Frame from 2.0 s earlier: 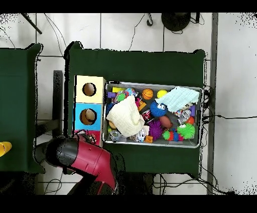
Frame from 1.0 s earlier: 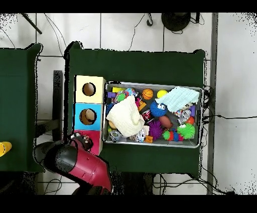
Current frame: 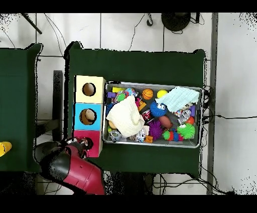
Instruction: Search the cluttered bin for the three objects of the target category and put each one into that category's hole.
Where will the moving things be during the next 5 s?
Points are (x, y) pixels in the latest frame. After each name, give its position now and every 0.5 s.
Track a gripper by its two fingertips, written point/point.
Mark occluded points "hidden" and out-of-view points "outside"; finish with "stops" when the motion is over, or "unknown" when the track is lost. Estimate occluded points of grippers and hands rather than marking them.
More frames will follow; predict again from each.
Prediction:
gripper: (84, 142)/(84, 143) (88, 142)/(88, 143) (93, 142)/(93, 143) (89, 141)/(92, 146) (89, 140)/(92, 146) (87, 141)/(90, 147) stops

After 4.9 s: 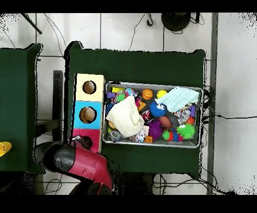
gripper: (85, 140)/(89, 146) (85, 140)/(89, 146) (87, 146)/(87, 146) (87, 145)/(87, 145) (91, 144)/(91, 144) (99, 143)/(99, 143) (121, 140)/(121, 140) (140, 137)/(140, 137) (137, 130)/(137, 130) (131, 128)/(131, 128) (128, 126)/(128, 126)

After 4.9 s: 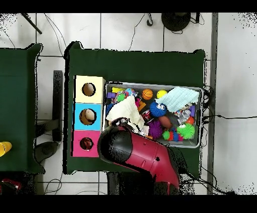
gripper: (129, 126)/(129, 126) (123, 126)/(123, 126) (122, 126)/(122, 126) (121, 126)/(121, 126) (121, 125)/(121, 125) (123, 122)/(123, 122) (124, 118)/(124, 118) (127, 117)/(127, 117) (128, 117)/(128, 117) (128, 116)/(128, 116) (136, 115)/(136, 115)

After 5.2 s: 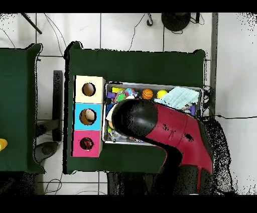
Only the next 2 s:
gripper: (143, 112)/(143, 112) (159, 76)/(159, 76) (168, 45)/(168, 45) (160, 30)/(160, 30) (152, 25)/(152, 25)

